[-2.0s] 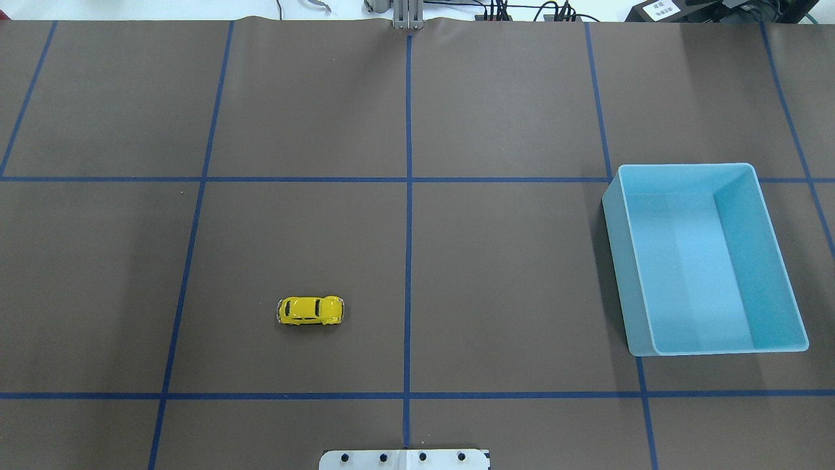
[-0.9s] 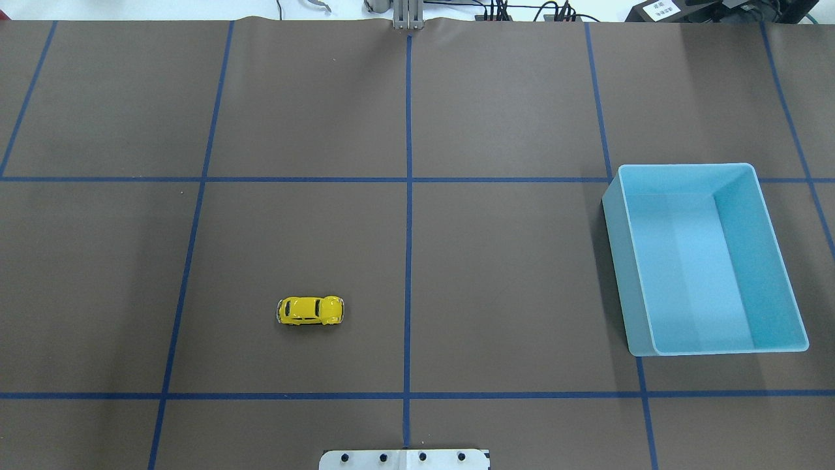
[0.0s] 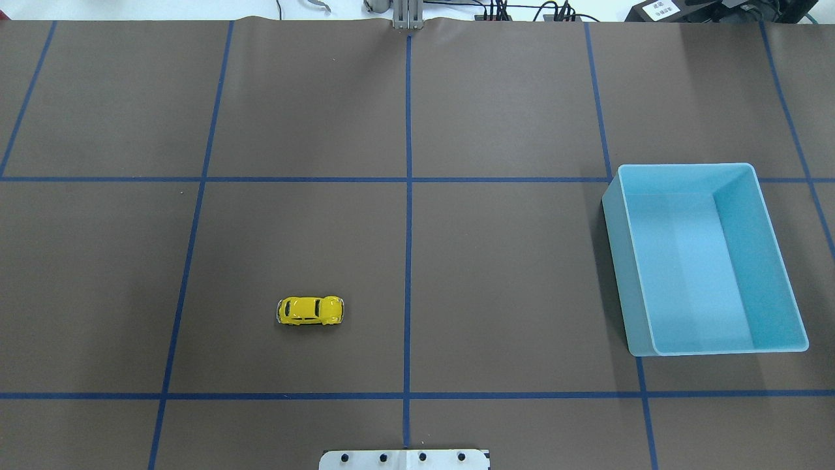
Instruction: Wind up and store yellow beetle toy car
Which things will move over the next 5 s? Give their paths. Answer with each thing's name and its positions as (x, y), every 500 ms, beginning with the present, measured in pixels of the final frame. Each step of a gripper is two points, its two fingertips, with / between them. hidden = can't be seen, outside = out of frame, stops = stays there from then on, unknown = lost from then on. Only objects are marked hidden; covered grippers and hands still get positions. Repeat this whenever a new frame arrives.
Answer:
yellow beetle toy car: (311, 311) (311, 311) (311, 311) (311, 311) (311, 311) (311, 311) (311, 311) (311, 311) (305, 309) (293, 307) (256, 299)
robot's left gripper: outside (118, 165)/(149, 194) (211, 213)/(232, 253) (254, 237)/(258, 290) (293, 255)/(288, 308) (308, 278)/(304, 329) (317, 284)/(314, 330) (324, 284)/(321, 328) (325, 294)/(324, 323) (322, 294)/(320, 321) (270, 283)/(268, 312)

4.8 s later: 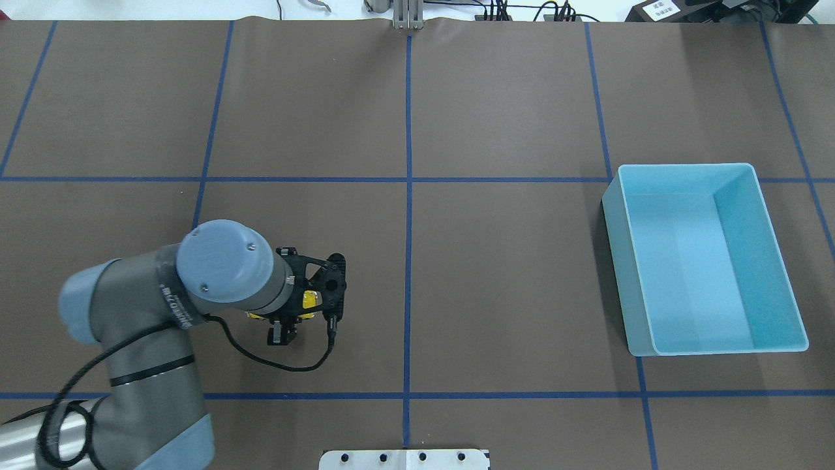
yellow beetle toy car: (282, 304) (214, 284) (199, 254) (200, 237) (214, 235) (216, 240) (209, 244) (202, 245) (193, 245) (182, 244) (171, 243)
robot's left gripper: (293, 288)/(291, 317) (225, 267)/(220, 297) (208, 238)/(201, 266) (218, 221)/(214, 246) (233, 221)/(228, 246) (232, 226)/(226, 251) (223, 234)/(217, 258) (218, 234)/(212, 259) (209, 235)/(203, 259) (196, 233)/(190, 258) (185, 233)/(180, 257)

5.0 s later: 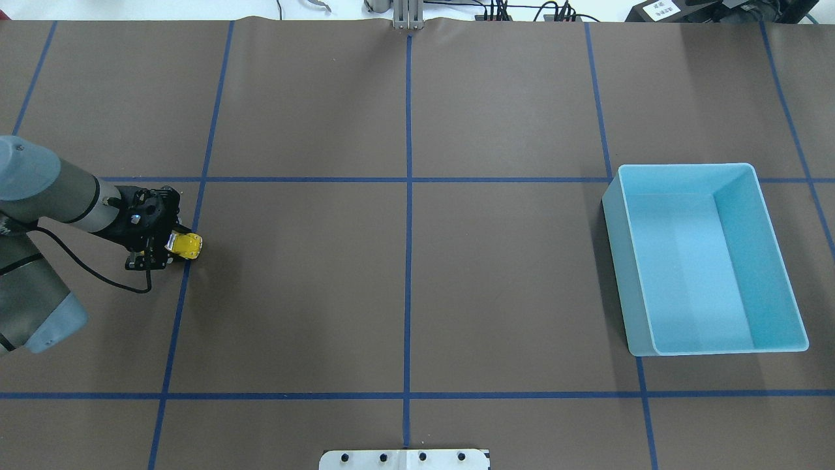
yellow beetle toy car: (171, 243) (165, 243) (156, 244) (146, 244) (140, 247) (137, 248) (134, 248) (131, 249) (128, 249) (160, 254) (311, 263)
robot's left gripper: (186, 233)/(180, 257) (176, 233)/(169, 258) (169, 234)/(163, 258) (161, 234)/(155, 258) (152, 237)/(146, 262) (149, 238)/(143, 263) (147, 238)/(141, 262) (145, 238)/(139, 263) (140, 239)/(134, 264) (135, 228)/(125, 270) (102, 204)/(94, 250)

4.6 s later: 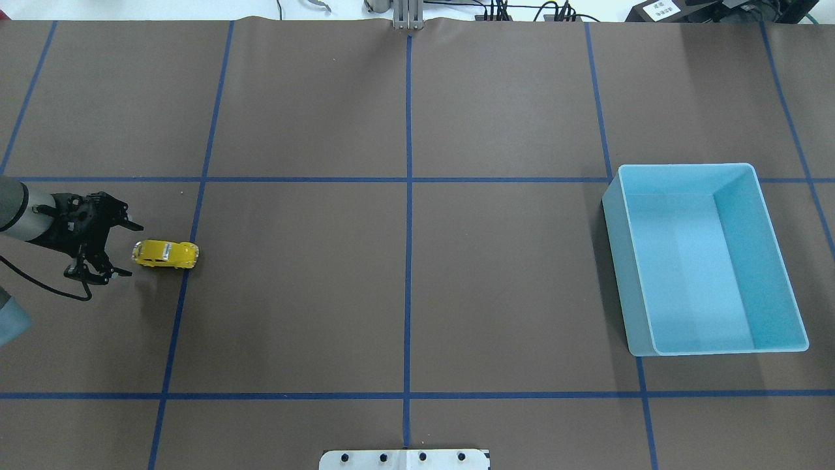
yellow beetle toy car: (166, 255) (336, 264) (506, 274) (578, 278) stops
robot's left gripper: (132, 224)/(121, 269) (94, 200)/(87, 246) (10, 174)/(17, 217) outside outside outside outside outside stops
robot's right gripper: outside outside outside outside (760, 78)/(806, 56) (598, 158)/(628, 116) (551, 242)/(562, 188) (561, 271)/(560, 218) (569, 289)/(566, 238) (574, 298)/(570, 248) (573, 300)/(566, 250)

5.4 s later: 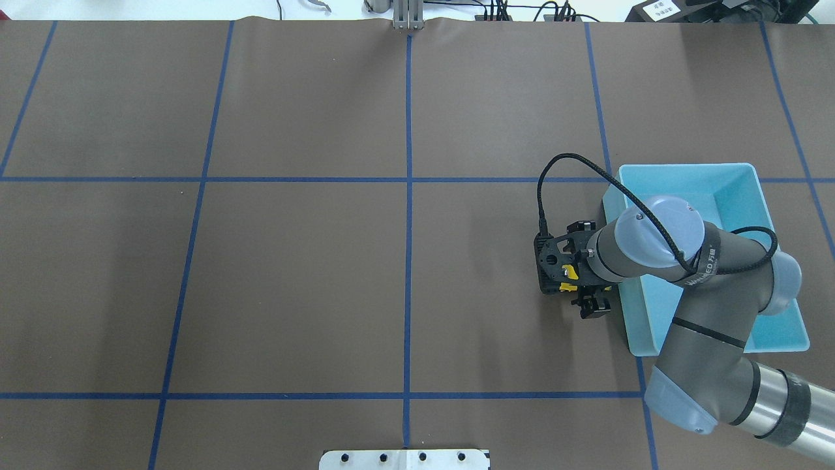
yellow beetle toy car: (578, 278) (578, 278) (578, 278) (570, 260) (561, 239) (621, 233) (728, 247) (717, 249) (694, 269) (677, 281) (675, 282)
robot's right gripper: (574, 299)/(566, 251) (580, 302)/(572, 254) (574, 297)/(569, 260) (564, 285)/(561, 261) (545, 242)/(543, 215) (632, 219)/(626, 189) (726, 259)/(716, 230) (714, 259)/(705, 234) (689, 278)/(682, 254) (675, 292)/(667, 267) (690, 296)/(675, 246)

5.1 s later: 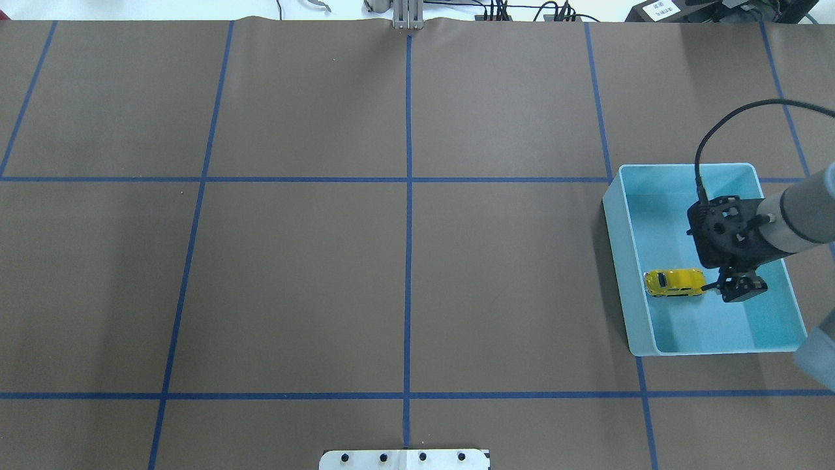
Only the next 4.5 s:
robot's right gripper: (702, 287)/(689, 236) (787, 208)/(805, 158) outside outside outside stops

